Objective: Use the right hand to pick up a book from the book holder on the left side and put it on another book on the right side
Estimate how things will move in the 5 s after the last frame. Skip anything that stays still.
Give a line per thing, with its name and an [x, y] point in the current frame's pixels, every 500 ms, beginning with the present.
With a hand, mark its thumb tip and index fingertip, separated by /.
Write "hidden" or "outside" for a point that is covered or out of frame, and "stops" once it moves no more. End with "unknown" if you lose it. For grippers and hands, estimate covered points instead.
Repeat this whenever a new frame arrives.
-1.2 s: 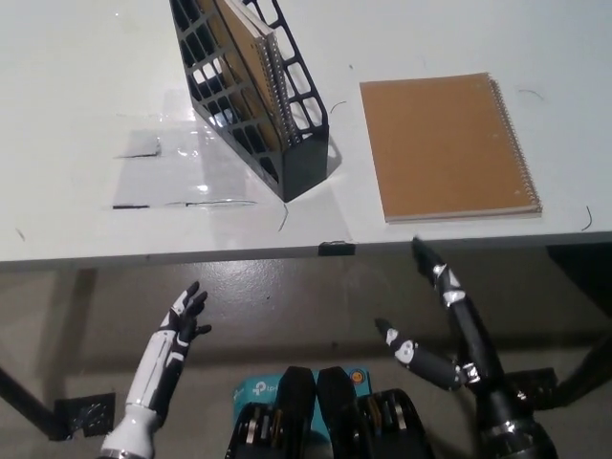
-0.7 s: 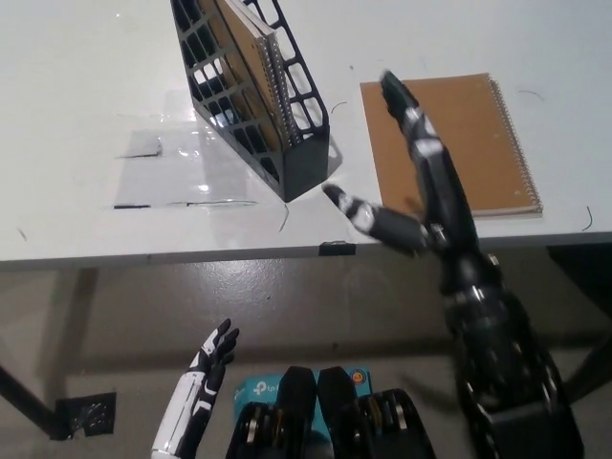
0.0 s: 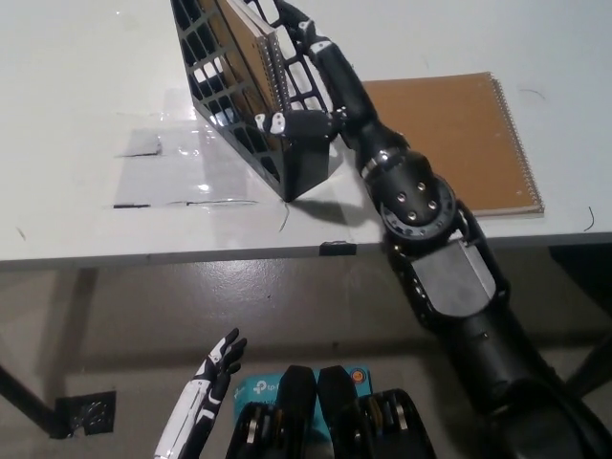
brown spiral notebook: [243, 69] [243, 69] [243, 69] [237, 67] [235, 61] [246, 46] [271, 23] [326, 0] [412, 7] [437, 57] [427, 113]
left hand: [239, 366]/[236, 330] [238, 364]/[236, 329] [237, 360]/[236, 325] [235, 358]/[236, 323] stops
right hand: [244, 120]/[275, 0] [230, 121]/[264, 10] [227, 116]/[257, 7] [236, 87]/[265, 17] [245, 68]/[276, 27] [273, 38]/[304, 16] [308, 0]/[337, 0] outside outside outside [479, 18]/[484, 27]

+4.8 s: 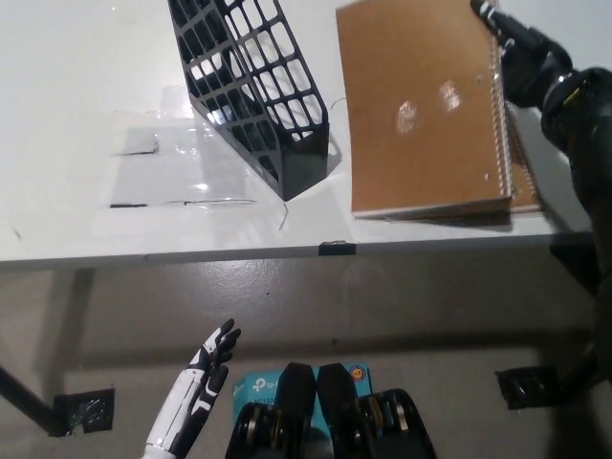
brown spiral notebook: [422, 102] [436, 130] [449, 111] [426, 131] [417, 140] stops
left hand: [231, 355]/[232, 320] [231, 355]/[232, 320] [230, 358]/[231, 323] [230, 360]/[231, 325] [229, 360]/[231, 326] [230, 354]/[231, 320] [231, 329]/[233, 294] [231, 290]/[234, 253] [221, 282]/[226, 238] [218, 321]/[223, 278] [216, 340]/[221, 297]
right hand: [473, 3]/[478, 11] [489, 40]/[492, 50] [507, 20]/[512, 32] [503, 54]/[502, 82] [531, 49]/[546, 24] [524, 16]/[549, 4] [488, 96]/[519, 33] [456, 165]/[487, 89] [430, 220]/[461, 140] [426, 297]/[445, 236] [423, 319]/[442, 261]

